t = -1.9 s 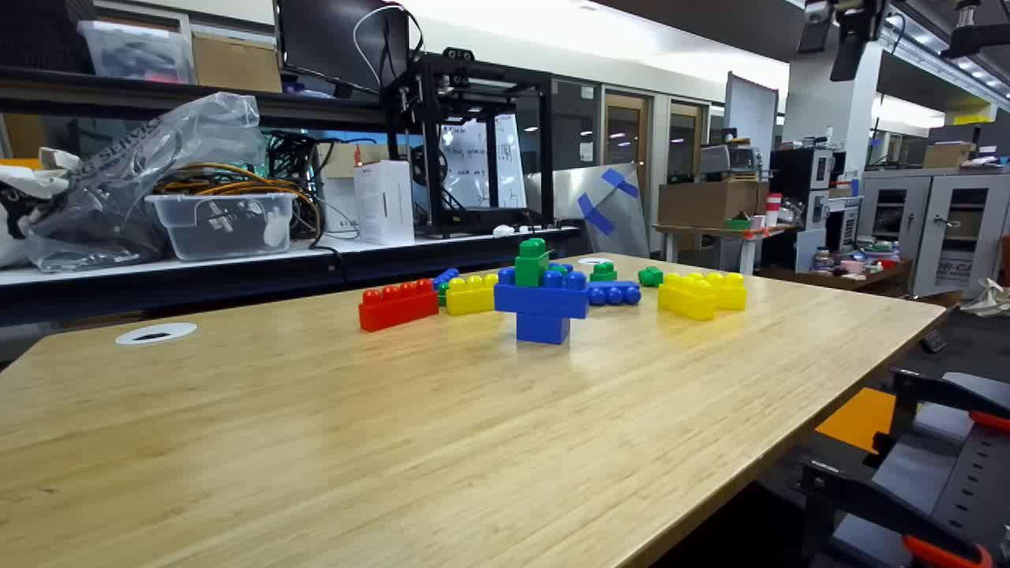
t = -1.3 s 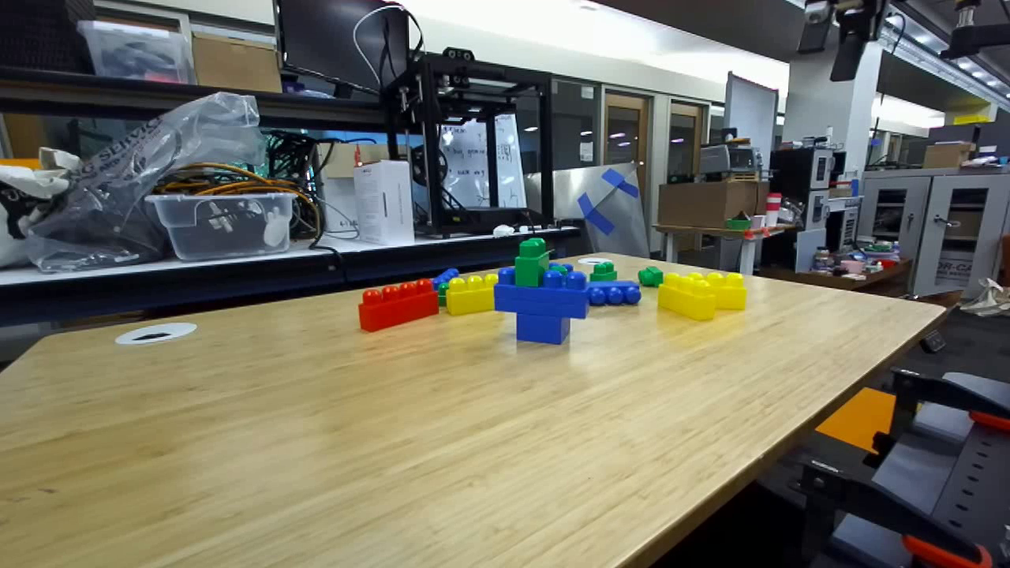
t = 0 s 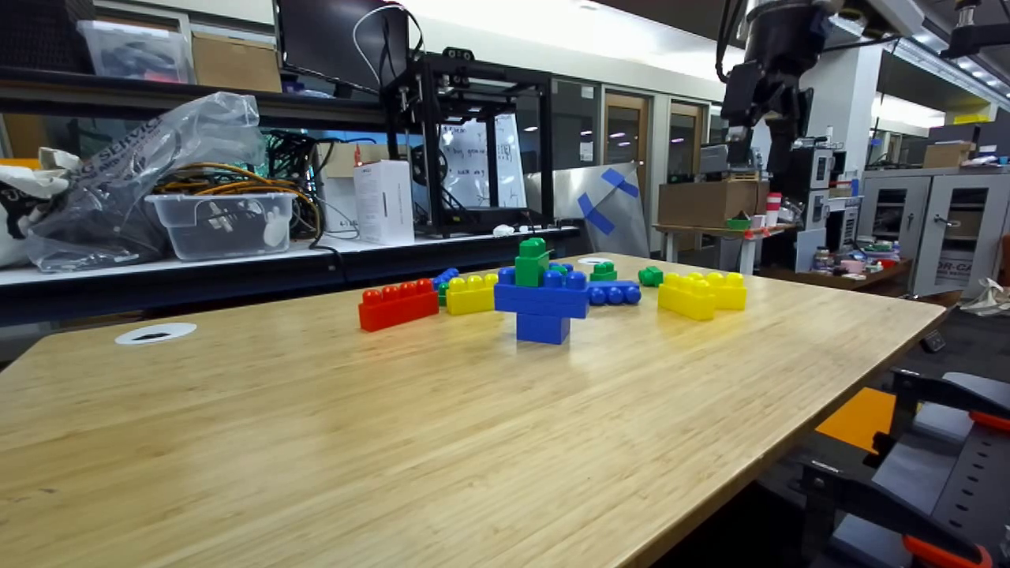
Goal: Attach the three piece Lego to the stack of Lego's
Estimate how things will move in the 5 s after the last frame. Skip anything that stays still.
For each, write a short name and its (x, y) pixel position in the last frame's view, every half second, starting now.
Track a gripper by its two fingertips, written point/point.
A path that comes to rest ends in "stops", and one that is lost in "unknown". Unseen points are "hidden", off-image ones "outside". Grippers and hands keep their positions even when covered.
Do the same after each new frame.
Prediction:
gripper: (771, 172)/(737, 164) (746, 219)/(712, 217) (735, 250)/(703, 250) (732, 270)/(700, 273) (723, 274)/(690, 276) (723, 274)/(690, 276) (723, 275)/(687, 275) (728, 278)/(688, 278) (734, 299)/(693, 301) (725, 303)/(688, 306) (715, 310)/(697, 311)

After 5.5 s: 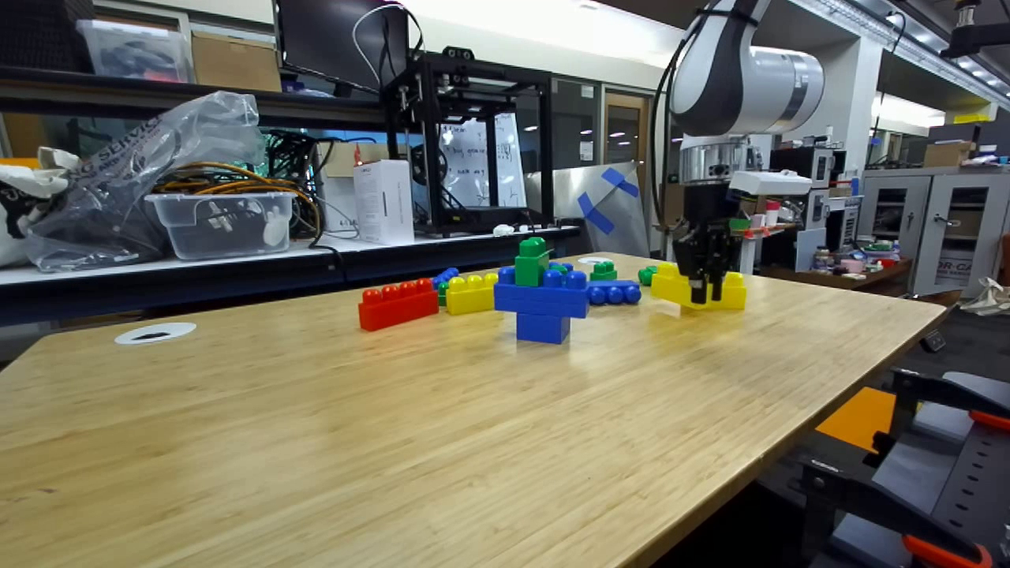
yellow three-stud block: (680, 287) (663, 217) (661, 162) (645, 159) (625, 172) (611, 189) (606, 200) (606, 202) (604, 203) (586, 213) (568, 222)
gripper: (712, 300)/(700, 303) (696, 228)/(690, 232) (695, 168)/(698, 169) (676, 160)/(687, 161) (643, 176)/(658, 176) (619, 190)/(638, 188) (608, 203)/(629, 201) (606, 209)/(628, 205) (606, 209)/(628, 205) (585, 208)/(607, 206) (566, 226)/(588, 225)

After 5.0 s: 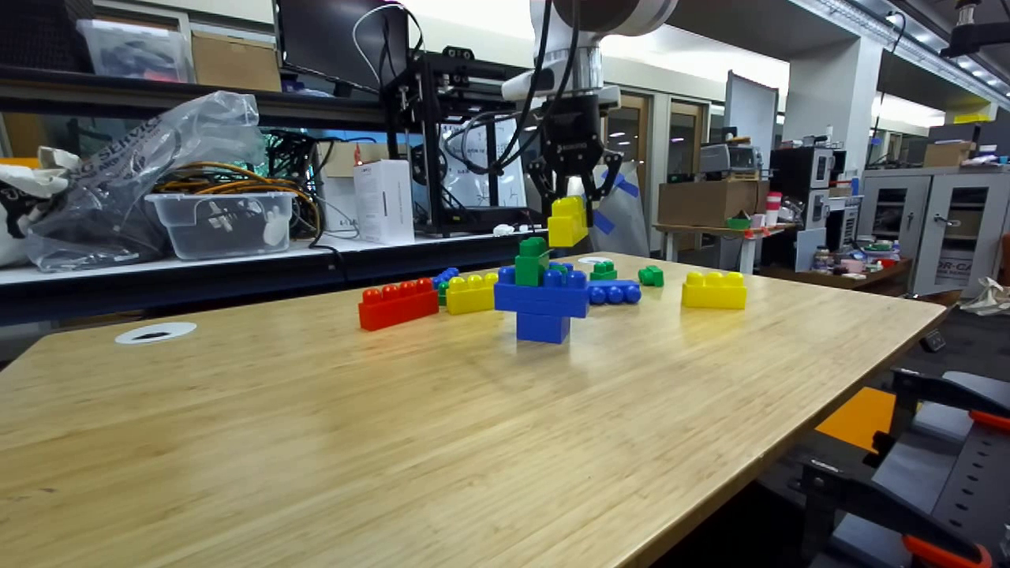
yellow three-stud block: (568, 222) (561, 230) (555, 235) (553, 234) (555, 234) (563, 226) (567, 227) (561, 231) (552, 241) (553, 251) (554, 259)
gripper: (566, 226)/(588, 225) (557, 238)/(578, 238) (556, 242)/(577, 242) (551, 236)/(573, 237) (554, 237)/(576, 238) (561, 228)/(584, 229) (564, 233)/(586, 234) (558, 235)/(581, 236) (551, 246)/(572, 247) (550, 254)/(572, 254) (551, 265)/(573, 266)

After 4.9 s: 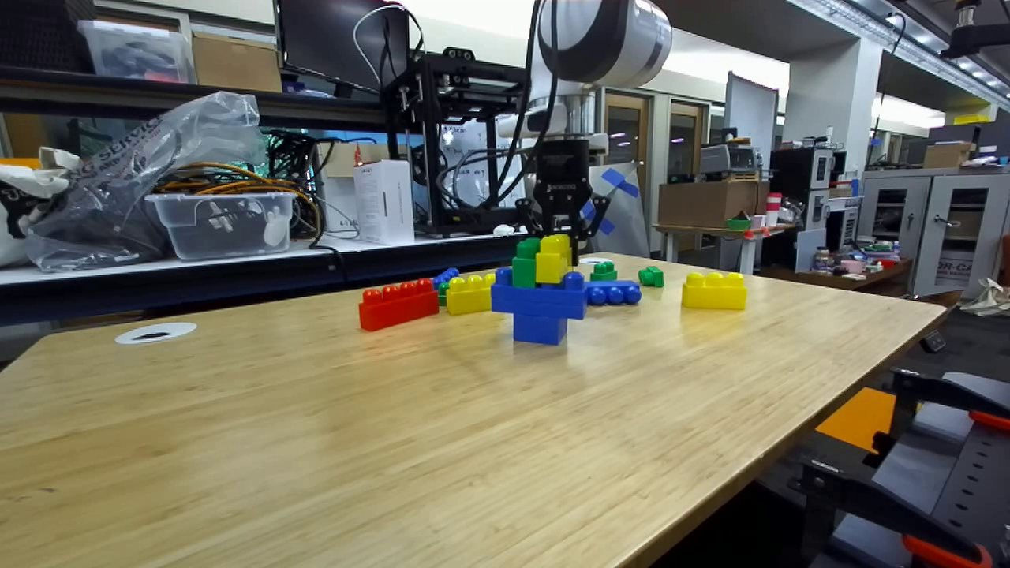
gripper: (551, 263)/(573, 263) (551, 265)/(572, 266) (547, 264)/(576, 265) (527, 246)/(583, 246) (513, 192)/(571, 195) (524, 177)/(560, 177) (551, 206)/(552, 206) (551, 220)/(552, 220) stops

